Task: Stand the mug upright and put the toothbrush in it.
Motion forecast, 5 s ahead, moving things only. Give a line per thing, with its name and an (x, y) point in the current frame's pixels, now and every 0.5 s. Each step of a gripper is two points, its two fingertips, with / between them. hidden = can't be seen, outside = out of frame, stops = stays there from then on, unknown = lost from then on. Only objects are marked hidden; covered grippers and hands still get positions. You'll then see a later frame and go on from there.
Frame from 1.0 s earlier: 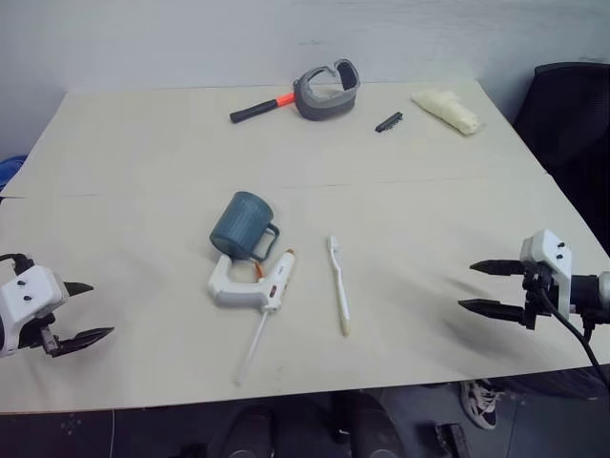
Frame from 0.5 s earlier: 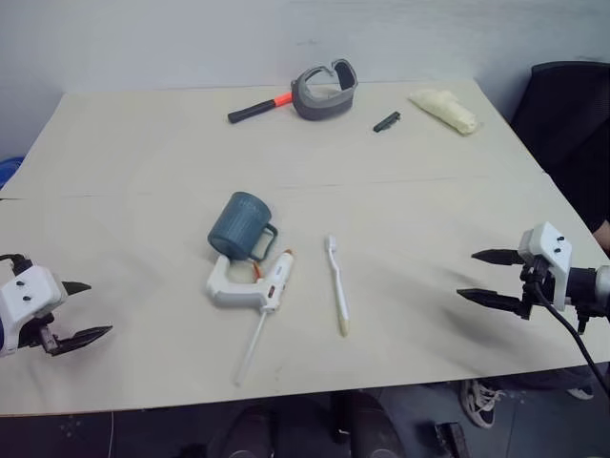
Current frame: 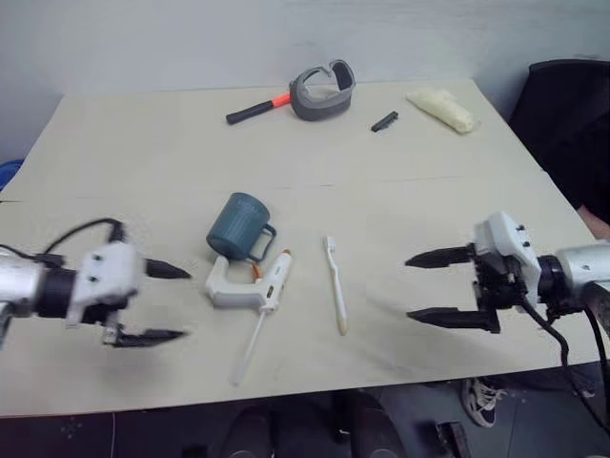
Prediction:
white hot glue gun: (254, 295) (254, 295) (240, 300) (169, 299) (79, 292) (63, 284) (46, 276) (43, 275) (51, 274) stops
blue mug: (241, 226) (241, 226) (237, 227) (213, 236) (187, 246) (187, 247) (186, 248) (189, 248) (210, 247) (209, 239) (219, 233)
left gripper: (193, 277)/(188, 334) (231, 282)/(220, 331) (233, 291)/(224, 323) (155, 292)/(156, 318) (68, 281)/(77, 312) (71, 256)/(77, 298) (74, 231)/(78, 284) (149, 239)/(135, 265) (191, 234)/(186, 257) (193, 239)/(197, 257) (206, 243)/(216, 263)
right gripper: (403, 264)/(405, 314) (375, 268)/(380, 324) (364, 266)/(369, 325) (358, 260)/(363, 315) (352, 254)/(357, 306) (353, 254)/(358, 306) (354, 254)/(358, 305) (364, 250)/(363, 301) (378, 248)/(369, 300) stops

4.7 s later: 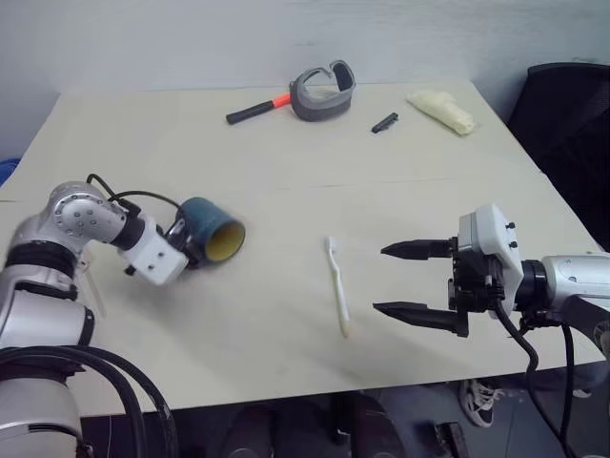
white hot glue gun: (59, 272) (53, 274) (46, 276) (41, 278) (30, 282) (24, 284) (21, 286) (15, 290) (7, 298) (6, 299) (18, 289)
blue mug: (211, 232) (224, 234) (237, 236) (248, 238) (241, 239) (237, 240) (236, 241) (231, 242) (223, 244) (221, 244) (233, 241)
white toothbrush: (338, 285) (336, 285) (333, 285) (331, 285) (326, 285) (323, 283) (299, 243) (236, 154) (203, 158) (193, 196) (215, 215)
left gripper: (195, 239)/(201, 254) (213, 247)/(226, 270) (231, 255)/(251, 286) (230, 273)/(253, 311) (211, 276)/(221, 329) (201, 272)/(205, 334) (190, 253)/(200, 311) (156, 226)/(180, 274) (147, 224)/(173, 272) (149, 227)/(175, 273) (152, 227)/(177, 274)
right gripper: (380, 251)/(372, 305) (380, 246)/(370, 297) (379, 241)/(368, 289) (374, 235)/(358, 275) (341, 256)/(323, 278) (319, 271)/(306, 279) (290, 238)/(286, 241) (230, 147)/(226, 149) (196, 150)/(191, 154) (187, 176)/(173, 191) (254, 186)/(241, 222)

